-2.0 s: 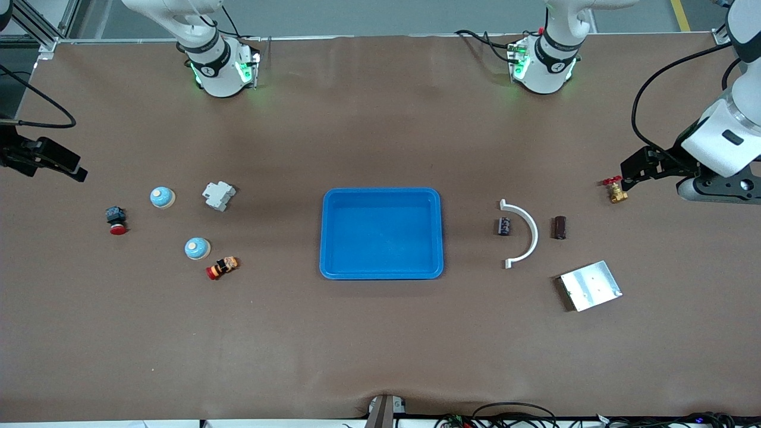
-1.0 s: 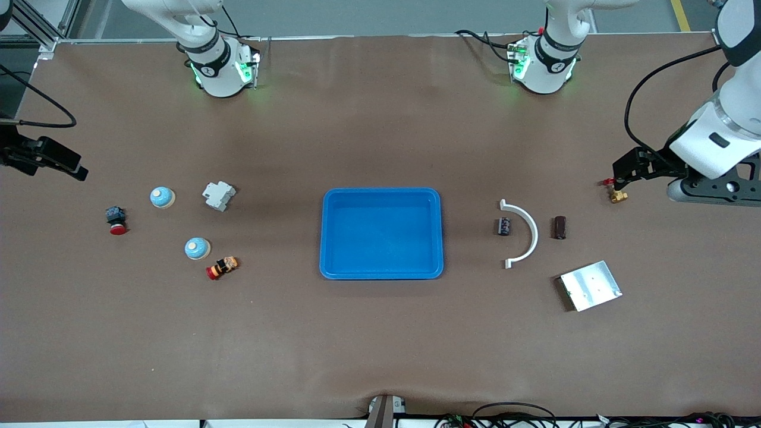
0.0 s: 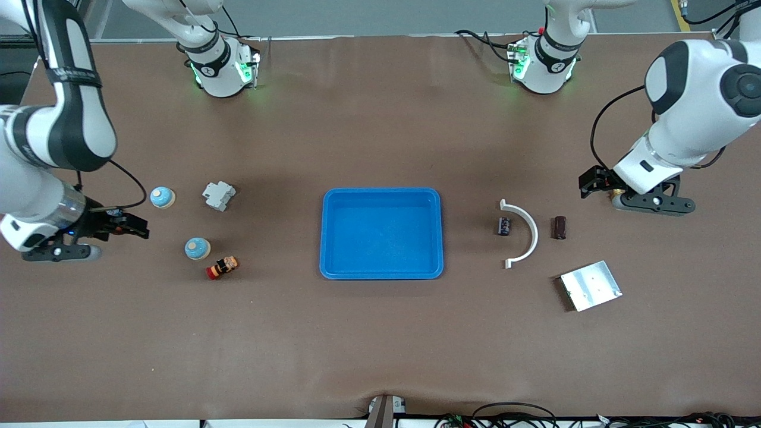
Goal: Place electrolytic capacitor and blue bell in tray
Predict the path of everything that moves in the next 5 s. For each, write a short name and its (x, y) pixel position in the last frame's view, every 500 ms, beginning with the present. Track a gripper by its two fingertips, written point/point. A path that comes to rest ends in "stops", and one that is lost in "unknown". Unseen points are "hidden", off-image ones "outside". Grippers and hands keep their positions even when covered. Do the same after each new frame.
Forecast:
light blue bell: (197, 248) (197, 248) (197, 248) (197, 248) (197, 248) (197, 248) (196, 247) (237, 241) (274, 234) (302, 227) (330, 220)
dark brown electrolytic capacitor: (560, 227) (560, 227) (560, 227) (560, 227) (560, 227) (560, 227) (573, 227) (561, 222) (532, 224) (488, 235) (444, 246)
robot's left gripper: (584, 196)/(624, 200) (570, 204)/(606, 208) (556, 219)/(589, 223) (545, 226)/(576, 230) (545, 227)/(576, 231) (552, 230)/(568, 232) (569, 232)/(578, 231) (574, 229)/(583, 224) (516, 223)/(521, 214) (462, 244)/(463, 233) (432, 252)/(433, 242)
robot's right gripper: (108, 237)/(145, 235) (146, 253)/(181, 247) (167, 253)/(199, 246) (172, 254)/(204, 248) (178, 253)/(208, 247) (181, 253)/(208, 248) (186, 251)/(208, 247) (204, 246)/(226, 242) (290, 225)/(313, 228) (327, 217)/(348, 222) (328, 216)/(349, 221)

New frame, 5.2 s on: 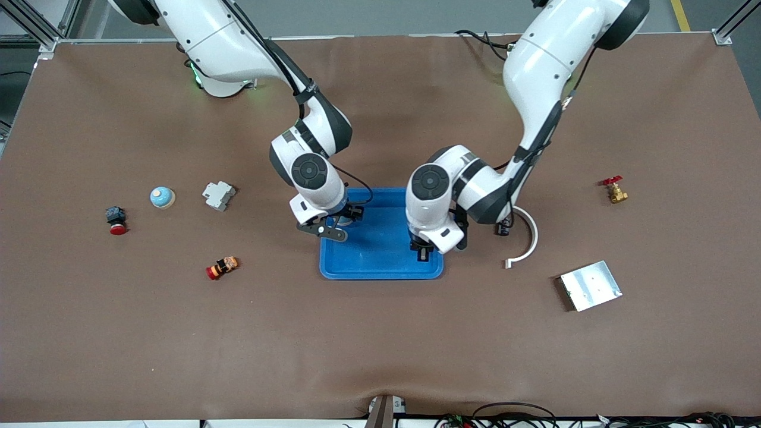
robot's left gripper: (422, 253)/(422, 243) (422, 254)/(422, 245) (421, 255)/(421, 246) (418, 254)/(418, 245) (417, 255)/(417, 245) (416, 261)/(416, 241) (422, 266)/(426, 236) (435, 265)/(445, 233) (449, 262)/(466, 232) (457, 247)/(483, 224) (452, 238)/(487, 231)
robot's right gripper: (333, 213)/(354, 218) (335, 210)/(360, 218) (324, 212)/(353, 221) (253, 213)/(286, 223) (177, 217)/(213, 226) (132, 225)/(166, 226) (123, 210)/(155, 209) (133, 201)/(163, 201) (143, 199)/(172, 199) (148, 198)/(176, 197) (155, 198)/(174, 198)

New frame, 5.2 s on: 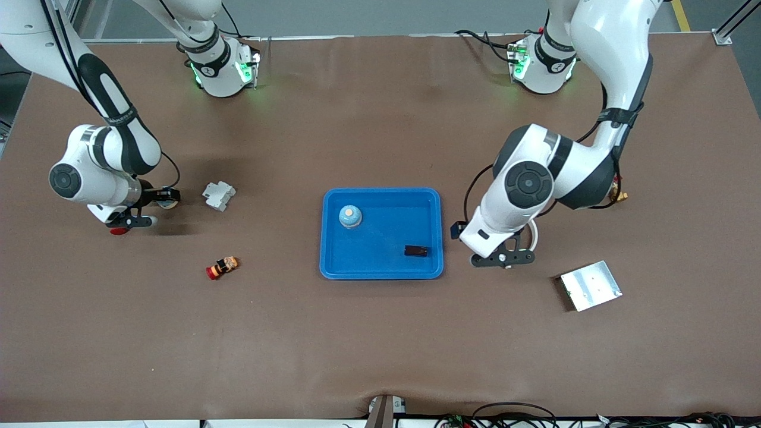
light blue bell: (165, 199) (170, 207) (249, 226) (282, 232) (315, 239) (346, 245) stops
black electrolytic capacitor: hidden (504, 226) (504, 226) (504, 226) (504, 226) (504, 226) (504, 226) (500, 226) (472, 226) (460, 233) (444, 234)
robot's left gripper: (462, 237)/(498, 235) (467, 216)/(501, 216) (478, 210)/(510, 211) (484, 211)/(516, 211) (485, 214)/(516, 216) (490, 218)/(518, 219) (494, 220)/(513, 221) (498, 226)/(509, 226) (474, 233)/(485, 230) (454, 237)/(461, 228) (430, 236)/(431, 224)
robot's right gripper: (158, 198)/(177, 197) (160, 207)/(181, 205) (238, 224)/(261, 227) (316, 231)/(338, 238) (327, 241)/(348, 249) (338, 240)/(358, 247) (332, 242)/(360, 252) (299, 249)/(329, 261) (208, 234)/(244, 242) (137, 205)/(177, 213) (85, 191)/(128, 194)

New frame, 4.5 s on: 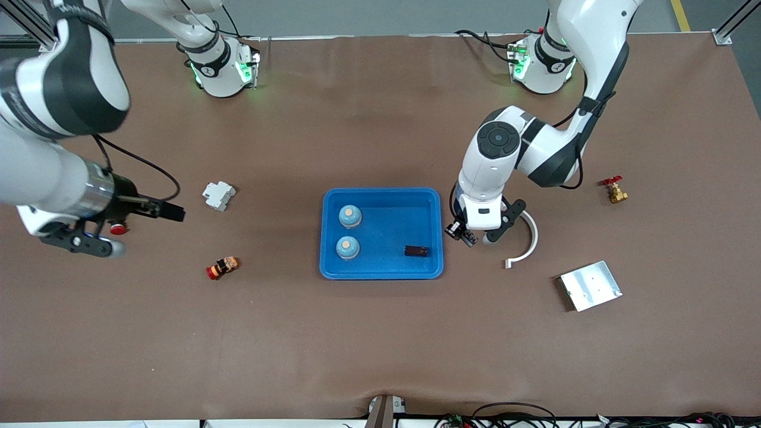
black electrolytic capacitor: (461, 233) (445, 234) (429, 235) (414, 235) (412, 231) (411, 226) (409, 222) (413, 220) stops
robot's left gripper: (455, 237)/(463, 228) (431, 236)/(433, 225) (410, 232)/(410, 221) (412, 235)/(410, 225) (411, 231)/(409, 221) (409, 227)/(407, 216) (407, 227)/(405, 212) (402, 235)/(404, 205) (399, 231)/(417, 205) (442, 254)/(474, 238) (492, 261)/(531, 254)
robot's right gripper: (141, 207)/(181, 216) (89, 192)/(132, 196) (67, 186)/(111, 187) (73, 190)/(119, 190) (73, 189)/(118, 189) (62, 185)/(111, 186) (48, 184)/(96, 186) (45, 180)/(94, 181) (49, 179)/(97, 180) stops

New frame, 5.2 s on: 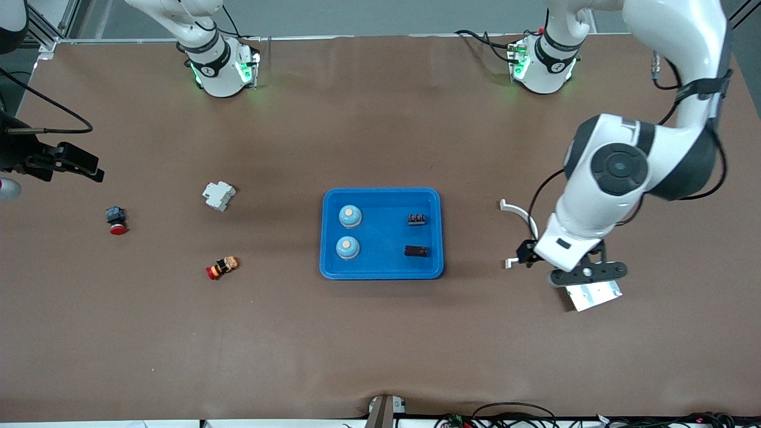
robot's left gripper: (529, 264)/(571, 259) (569, 243)/(613, 242) (597, 194)/(646, 196) (612, 177)/(662, 178) (621, 176)/(672, 178) stops
robot's right gripper: (54, 177)/(101, 177) (54, 177)/(101, 177) (53, 177)/(101, 176) (51, 176)/(98, 176) (35, 174)/(83, 175) (36, 172)/(84, 174) (18, 168)/(67, 170) (11, 164)/(60, 166) stops

